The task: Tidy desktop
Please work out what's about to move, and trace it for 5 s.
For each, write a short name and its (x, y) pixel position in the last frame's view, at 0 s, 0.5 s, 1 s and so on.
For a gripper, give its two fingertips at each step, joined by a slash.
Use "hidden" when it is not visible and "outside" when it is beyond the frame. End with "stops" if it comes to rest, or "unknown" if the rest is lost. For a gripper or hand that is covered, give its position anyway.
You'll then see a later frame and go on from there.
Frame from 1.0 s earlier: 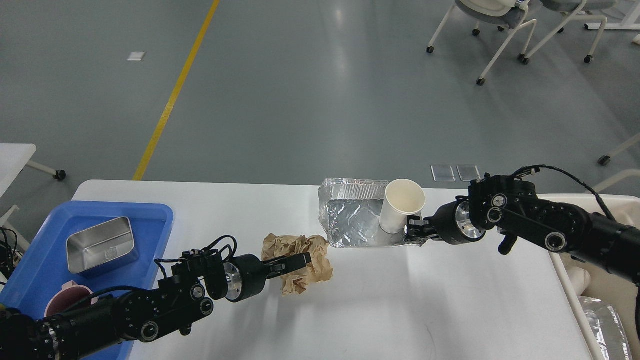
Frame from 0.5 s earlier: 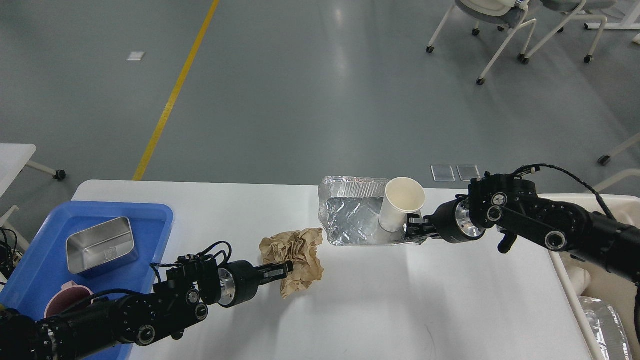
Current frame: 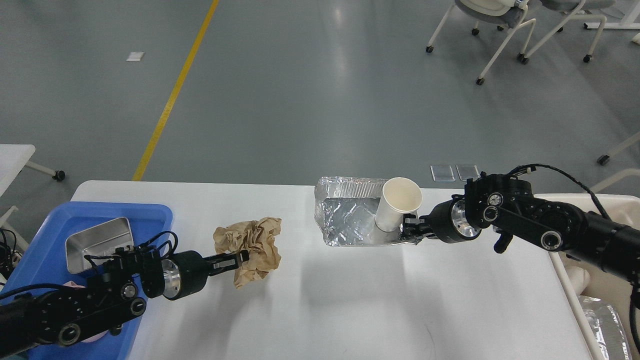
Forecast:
crumpled brown paper: (250, 249) (213, 161) (260, 148) (313, 170) (352, 190) (360, 185) (374, 182) (482, 185) (595, 187) (615, 232) (603, 305)
aluminium foil tray: (358, 212) (354, 213) (355, 211) (359, 210) (361, 209) (364, 205) (379, 203) (481, 207) (586, 211) (607, 247) (600, 307)
white paper cup: (398, 203) (393, 204) (395, 202) (395, 199) (398, 194) (404, 191) (421, 192) hidden hidden hidden hidden
robot's left gripper: (252, 254)/(252, 254) (210, 183)/(210, 183) (245, 111)/(244, 111) (308, 178)/(307, 177) (358, 199)/(334, 193) (348, 183)/(315, 178) (227, 81)/(219, 115) (82, 99)/(121, 134) (107, 148)/(147, 171) (116, 152)/(155, 175) (117, 154)/(156, 177)
robot's right gripper: (403, 232)/(403, 232) (398, 233)/(398, 233) (398, 232)/(398, 232) (399, 230)/(399, 230) (397, 225)/(397, 225) (401, 223)/(401, 223) (422, 222)/(422, 222) (476, 214)/(476, 214) (585, 239)/(585, 239) outside outside

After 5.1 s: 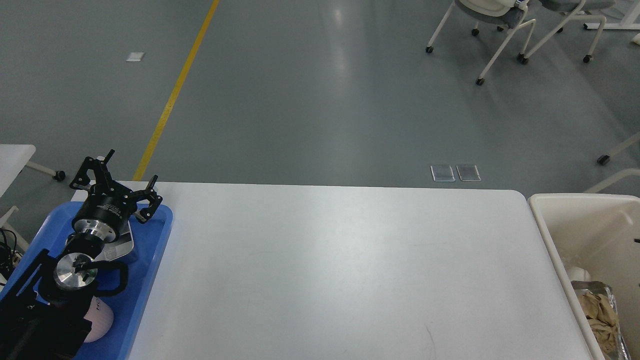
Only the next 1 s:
robot's right gripper: outside (535, 129)/(527, 168) (479, 117)/(442, 140)

